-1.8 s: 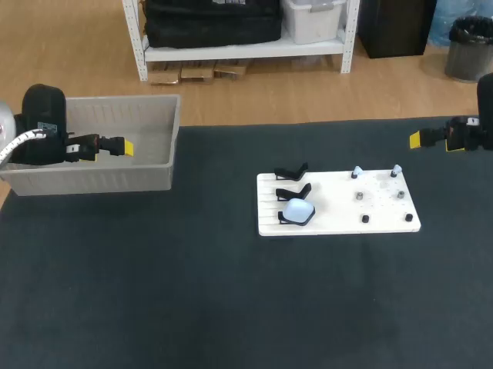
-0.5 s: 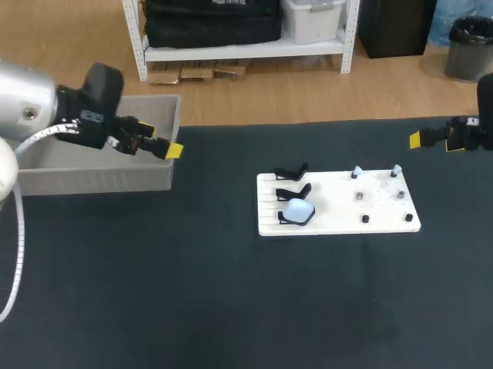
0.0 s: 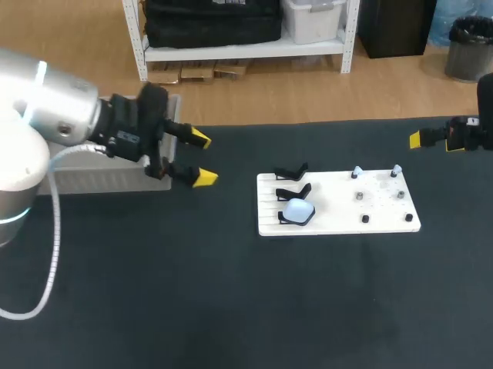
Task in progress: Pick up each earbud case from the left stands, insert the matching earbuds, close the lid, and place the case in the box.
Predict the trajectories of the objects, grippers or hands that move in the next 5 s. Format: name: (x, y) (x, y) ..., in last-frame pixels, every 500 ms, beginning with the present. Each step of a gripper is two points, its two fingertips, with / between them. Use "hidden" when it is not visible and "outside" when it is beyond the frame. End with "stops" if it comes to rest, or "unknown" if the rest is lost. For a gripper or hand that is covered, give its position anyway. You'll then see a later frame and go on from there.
light blue earbud case: (298, 211) (298, 211) (298, 211) (298, 211) (298, 211) (298, 211) (298, 211) (298, 211) (299, 211) (299, 205) (298, 188)
robot's left gripper: (207, 144)/(213, 176) (241, 162)/(240, 197) (262, 183)/(262, 213) (275, 197)/(276, 219) (282, 201)/(283, 217) (287, 204)/(289, 217) (290, 208)/(292, 220) (290, 210)/(292, 221) (293, 209)/(295, 219) (295, 211)/(296, 219) (293, 199)/(294, 209)

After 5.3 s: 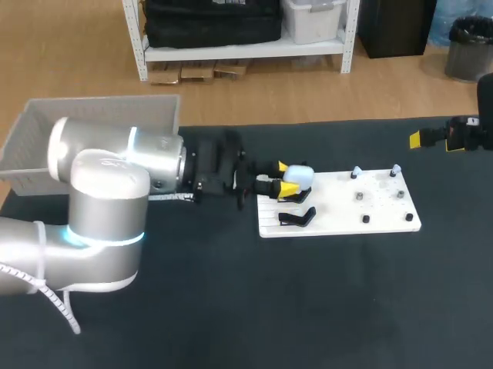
light blue earbud case: (298, 178) (296, 172) (295, 170) (299, 171) (303, 169) stops
robot's left gripper: (296, 178)/(297, 188) (292, 169)/(293, 178) (293, 169)/(294, 178) (297, 171)/(298, 180) (301, 169)/(302, 178) stops
robot's right gripper: (413, 145)/(447, 148) (413, 145)/(447, 148) (408, 145)/(442, 148) (386, 160)/(418, 158) (368, 176)/(401, 172) (358, 181)/(391, 176) (330, 184)/(364, 177) (315, 187)/(350, 182) (308, 184)/(343, 181) (309, 181)/(345, 179) (310, 179)/(345, 178)

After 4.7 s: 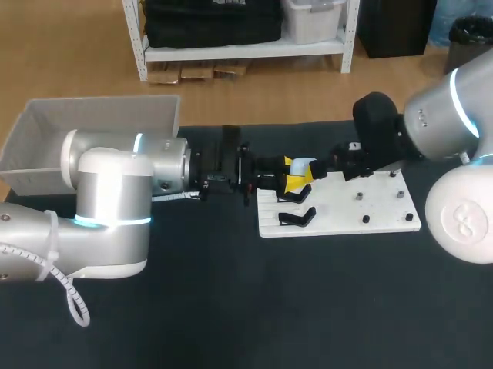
robot's right gripper: (309, 180)/(345, 179) (309, 177)/(345, 176) (310, 168)/(346, 167) (337, 156)/(373, 148) (385, 167)/(425, 150) (384, 178)/(420, 159) (389, 174)/(414, 161) (395, 176)/(409, 168) (390, 176)/(403, 169) stops

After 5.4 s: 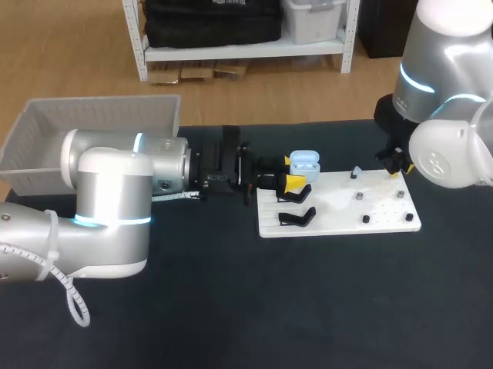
light blue earbud: hidden hidden hidden (391, 156) (381, 157) (360, 158) (337, 158) (332, 156) (323, 155) (313, 154) (308, 155)
robot's right gripper: (394, 177)/(404, 172) (395, 176)/(401, 173) (398, 167)/(405, 164) (396, 162)/(403, 159) (368, 163)/(377, 161) (373, 164)/(382, 163) (335, 164)/(345, 166) (328, 161)/(337, 163) (323, 153)/(331, 156) (309, 154)/(318, 158) (307, 159)/(315, 163)

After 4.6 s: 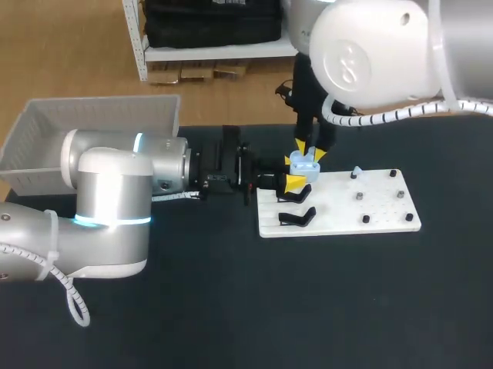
light blue earbud: (311, 154) (307, 155) (309, 156) (309, 156) (309, 157) (310, 158) (310, 161) (310, 164) stops
robot's right gripper: (310, 157)/(318, 161) (306, 159)/(314, 163) (307, 159)/(315, 163) (308, 160)/(315, 163) (307, 161)/(315, 164) (309, 162)/(316, 166) (309, 164)/(316, 168) (308, 168)/(316, 172) (301, 157)/(318, 165) (339, 145)/(360, 151) (365, 149)/(386, 154)

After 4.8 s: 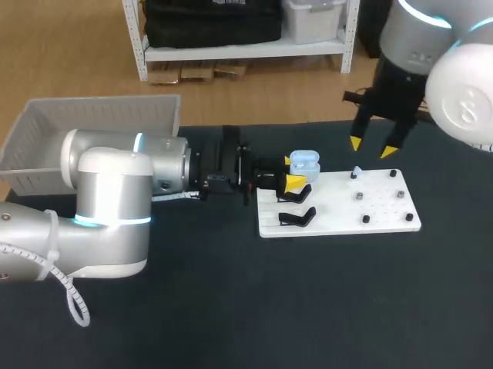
light blue earbud: (357, 171) (357, 171) (357, 171) (357, 171) (357, 171) (357, 171) (358, 171) (358, 171) (358, 171) (359, 171) (362, 161)
robot's right gripper: (359, 149)/(381, 155) (365, 151)/(387, 156) (359, 169)/(379, 172) (353, 172)/(373, 175) (351, 172)/(370, 175) (353, 172)/(369, 175) (352, 174)/(365, 176) (353, 174)/(364, 176) (355, 176)/(362, 177) (355, 176)/(363, 177) (359, 168)/(366, 169)

